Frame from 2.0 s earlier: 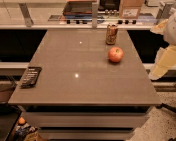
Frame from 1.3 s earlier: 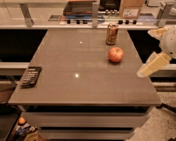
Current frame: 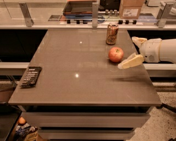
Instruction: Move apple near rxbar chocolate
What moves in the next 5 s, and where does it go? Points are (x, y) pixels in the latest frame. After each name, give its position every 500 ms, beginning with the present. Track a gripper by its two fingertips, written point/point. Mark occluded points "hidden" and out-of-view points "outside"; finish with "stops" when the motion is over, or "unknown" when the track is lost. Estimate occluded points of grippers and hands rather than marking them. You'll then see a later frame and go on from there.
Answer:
red apple: (116, 55) (116, 55) (116, 55) (116, 55) (116, 55) (116, 55) (115, 55) (114, 55) (114, 55) (112, 55) (105, 57)
white gripper with yellow fingers: (119, 67)/(133, 39) (115, 65)/(127, 38) (110, 63)/(121, 37) (110, 64)/(121, 40) (111, 66)/(122, 42) (110, 65)/(120, 44) (109, 62)/(117, 46) (108, 60)/(114, 48) (108, 59)/(113, 48) (106, 59)/(111, 48) (98, 61)/(104, 49)

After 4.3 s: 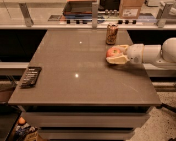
red apple: (114, 55) (108, 56) (98, 58) (89, 60) (80, 60) (72, 62) (65, 66) (61, 70) (57, 71) (55, 71) (54, 71)
white gripper with yellow fingers: (107, 59)/(112, 48) (101, 60)/(107, 49) (92, 63)/(98, 50) (82, 65)/(89, 51) (73, 66)/(80, 52) (65, 69)/(71, 54) (58, 72)/(65, 57) (53, 76)/(61, 61) (49, 78)/(57, 62) (47, 78)/(55, 62) (46, 78)/(54, 62)

